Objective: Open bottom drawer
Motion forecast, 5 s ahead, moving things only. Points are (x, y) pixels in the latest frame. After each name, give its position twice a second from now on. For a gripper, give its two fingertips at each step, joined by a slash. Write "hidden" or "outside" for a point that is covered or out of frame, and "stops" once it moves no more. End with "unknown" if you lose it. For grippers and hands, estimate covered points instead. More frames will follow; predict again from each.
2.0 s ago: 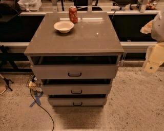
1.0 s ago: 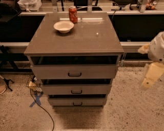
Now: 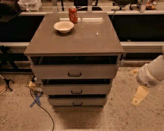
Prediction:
robot gripper with yellow fingers: (130, 72)/(134, 105) (118, 84)/(122, 113) (110, 90)/(114, 118) (106, 95)/(108, 121) (102, 97)/(104, 122) (99, 100)/(99, 124) (98, 101)/(98, 124) (96, 99)/(96, 122) (94, 97)/(93, 119) (92, 96)/(92, 117) (92, 95)/(91, 117)

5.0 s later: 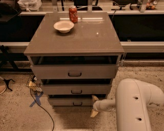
robot gripper with yellow fingers: (92, 95)/(91, 117) (92, 96)/(92, 117) (92, 96)/(91, 114) (91, 97)/(90, 111) (91, 98)/(90, 107) (91, 98)/(91, 106) (91, 99)/(91, 106) (91, 99)/(91, 107) (91, 98)/(91, 109) (91, 96)/(90, 111) (90, 95)/(90, 114)

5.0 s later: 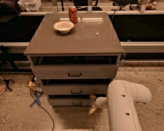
robot gripper with yellow fingers: (90, 95)/(90, 114) (89, 96)/(89, 108) (91, 96)/(90, 104) (91, 97)/(91, 104) (91, 97)/(91, 104) (91, 97)/(91, 104) (91, 97)/(91, 104) (91, 98)/(91, 105) (91, 98)/(91, 109) (92, 96)/(91, 113) (92, 95)/(91, 114)

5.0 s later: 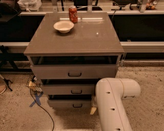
grey drawer with black handle: (77, 102) (77, 102) (77, 103) (77, 104) (77, 104) (77, 105) (77, 105) (77, 107) (77, 108) (77, 109) (77, 110)
robot gripper with yellow fingers: (92, 95)/(91, 114) (92, 97)/(91, 111) (92, 99)/(91, 107) (92, 101)/(91, 109) (92, 102)/(91, 110) (93, 103)/(91, 110) (93, 103)/(91, 111) (93, 106)/(91, 114) (93, 108)/(91, 117) (93, 111)/(91, 119) (93, 112)/(92, 121)

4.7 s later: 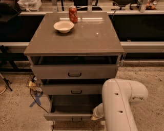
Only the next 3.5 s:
robot gripper with yellow fingers: (93, 111)/(91, 119) (93, 113)/(92, 122) (94, 114)/(92, 123) (94, 114)/(92, 123) (94, 113)/(91, 124) (96, 109)/(92, 128) (98, 105)/(94, 128) (99, 102)/(94, 127)

